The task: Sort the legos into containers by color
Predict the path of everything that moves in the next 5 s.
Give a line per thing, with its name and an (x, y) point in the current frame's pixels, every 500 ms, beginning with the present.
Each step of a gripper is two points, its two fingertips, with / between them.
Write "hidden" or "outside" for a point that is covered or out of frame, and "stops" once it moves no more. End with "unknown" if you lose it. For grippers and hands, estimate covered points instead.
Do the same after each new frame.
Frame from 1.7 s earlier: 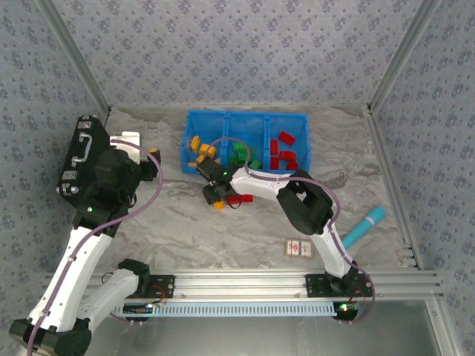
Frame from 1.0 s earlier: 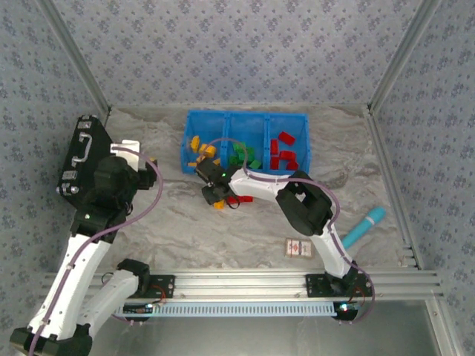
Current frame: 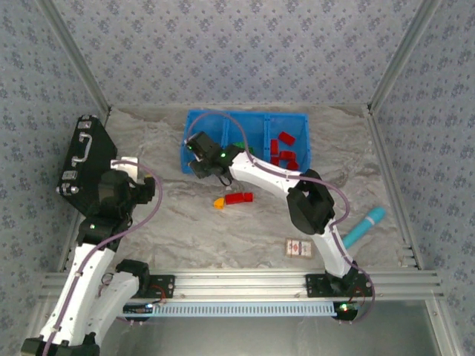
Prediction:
robot's left gripper: (122, 176)/(147, 177) (125, 177)/(150, 178) (127, 178)/(153, 179) (128, 177)/(153, 179) (134, 179)/(159, 182) (158, 192)/(180, 194) (184, 201)/(206, 206) (199, 206)/(220, 213) (206, 203)/(226, 210) (209, 202)/(227, 208) (213, 201)/(224, 205)
robot's right gripper: (199, 166)/(209, 160) (200, 154)/(210, 147) (201, 150)/(210, 144) (201, 153)/(210, 146) (199, 156)/(210, 146) (200, 155)/(213, 144) (228, 136)/(245, 125) (268, 150)/(288, 140) (283, 161)/(305, 153) (292, 165)/(314, 159) (294, 165)/(316, 160)

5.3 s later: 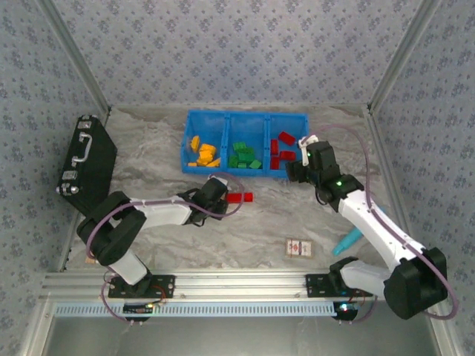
robot's left gripper: (212, 202)/(222, 206) (202, 191)/(212, 194) (198, 186)/(217, 194) (204, 199)/(221, 207) (208, 201)/(220, 207) (211, 201)/(218, 204) (205, 176)/(213, 179) (191, 150)/(199, 151) (203, 146)/(212, 146) (203, 144)/(216, 145) (190, 140)/(204, 141)
robot's right gripper: (292, 164)/(313, 158) (275, 167)/(293, 161) (260, 181)/(278, 174) (260, 178)/(277, 170) (261, 179)/(279, 172) (262, 180)/(280, 172) (254, 191)/(269, 180) (238, 213)/(243, 194) (232, 208)/(234, 189) (231, 206)/(232, 188) (232, 207)/(232, 192)

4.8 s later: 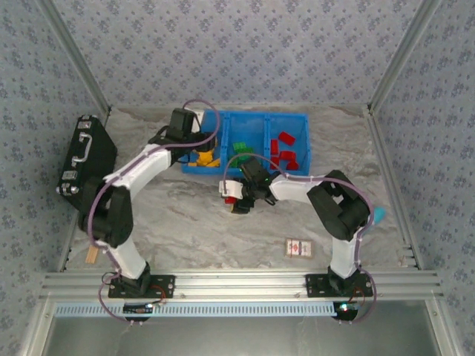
long red lego brick: (234, 198) (233, 199) (233, 200) (234, 197) hidden hidden (281, 159) stops
robot's left gripper: (197, 138)/(211, 139) (182, 164)/(197, 165) (175, 168)/(190, 170) (170, 167)/(186, 168) (171, 167)/(187, 169) (183, 175)/(199, 179) (214, 187)/(230, 193) (232, 185)/(249, 188) (239, 194)/(256, 198) (240, 198)/(255, 201) (241, 199)/(253, 201)
robot's right gripper: (232, 207)/(233, 191) (232, 207)/(232, 197) (231, 207)/(230, 200) (238, 186)/(239, 178) (272, 153)/(276, 147) (279, 150)/(285, 144) (280, 149)/(289, 139) (281, 140)/(293, 129) (288, 144)/(301, 134) (296, 147)/(311, 138) (298, 146)/(312, 138)

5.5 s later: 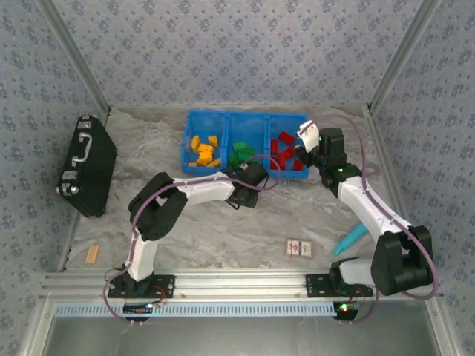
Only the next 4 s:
robot's left gripper: (242, 198)/(250, 200) (252, 182)/(260, 184) (284, 140)/(292, 143) (282, 147)/(293, 151) (269, 143)/(283, 151) (143, 157)/(170, 158) (113, 195)/(139, 185) (127, 174)/(153, 169) (131, 172)/(156, 168)
robot's right gripper: (299, 146)/(313, 138) (304, 146)/(318, 139) (316, 151)/(332, 147) (332, 148)/(351, 146) (331, 155)/(350, 154) (314, 181)/(339, 181) (312, 179)/(338, 178) (311, 177)/(336, 176) (318, 167)/(343, 168)

